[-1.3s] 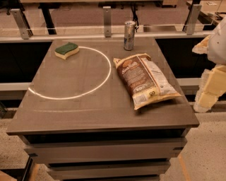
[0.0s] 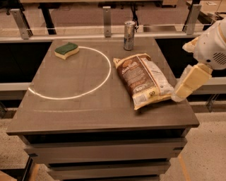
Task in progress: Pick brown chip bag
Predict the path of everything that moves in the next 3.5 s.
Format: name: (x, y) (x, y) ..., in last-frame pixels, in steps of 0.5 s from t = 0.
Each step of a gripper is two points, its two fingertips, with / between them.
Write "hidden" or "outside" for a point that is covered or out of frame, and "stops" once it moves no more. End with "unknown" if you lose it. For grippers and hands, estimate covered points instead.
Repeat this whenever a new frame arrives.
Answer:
brown chip bag: (145, 81) (145, 81) (145, 81) (145, 80) (144, 79) (143, 75) (136, 72) (136, 61)
robot gripper: (176, 98)/(184, 47) (163, 100)/(172, 52) (147, 103)/(158, 58) (134, 104)/(147, 65) (130, 101)/(145, 69) (134, 89)/(144, 69) (138, 75)/(141, 70) (141, 62)/(144, 58)

